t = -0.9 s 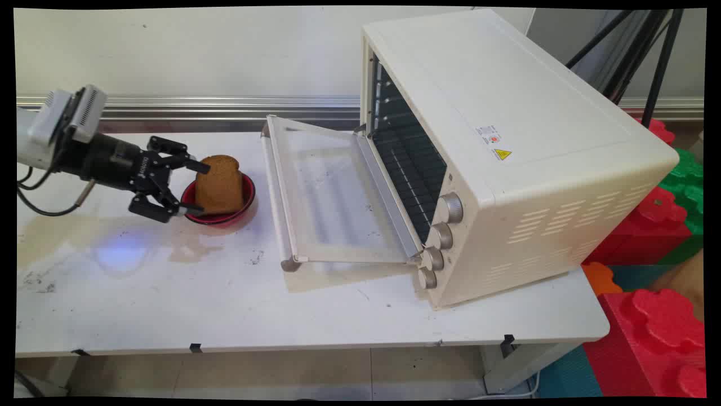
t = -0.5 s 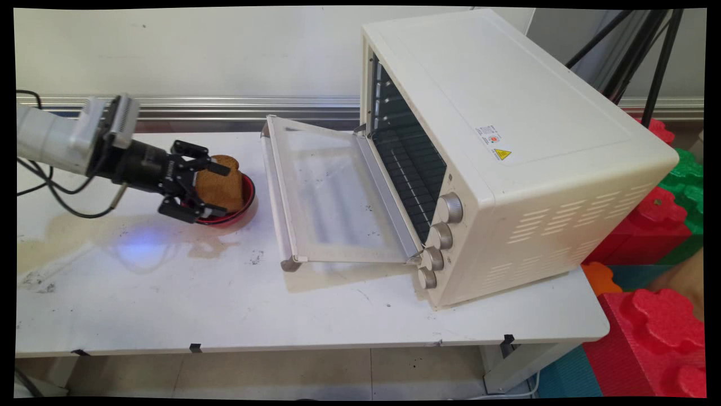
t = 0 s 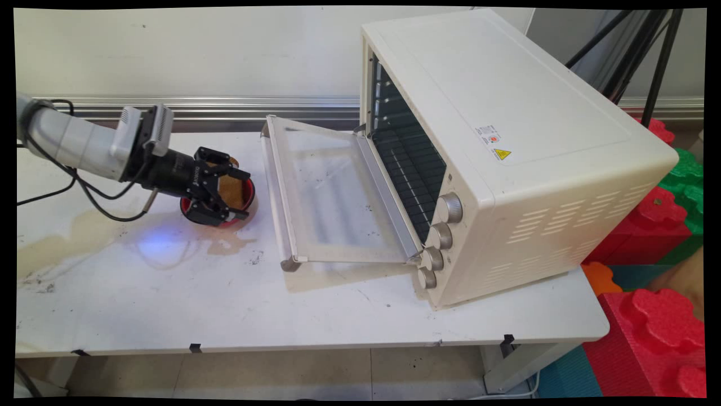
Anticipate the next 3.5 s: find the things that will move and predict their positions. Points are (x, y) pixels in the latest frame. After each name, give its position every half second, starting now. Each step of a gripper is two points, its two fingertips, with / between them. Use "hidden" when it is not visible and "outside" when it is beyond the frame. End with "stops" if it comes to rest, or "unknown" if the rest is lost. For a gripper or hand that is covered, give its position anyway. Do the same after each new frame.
glass oven door with handle: (333, 193) (333, 193) (333, 193) (334, 191) (337, 186) (344, 176) (354, 167) (361, 162)
black robot gripper: (250, 176)/(248, 215) (259, 180)/(257, 220) (268, 195)/(268, 210) (274, 195)/(274, 203) (281, 187)/(281, 194) (303, 173)/(302, 179) (323, 157)/(322, 164) (337, 149)/(336, 156)

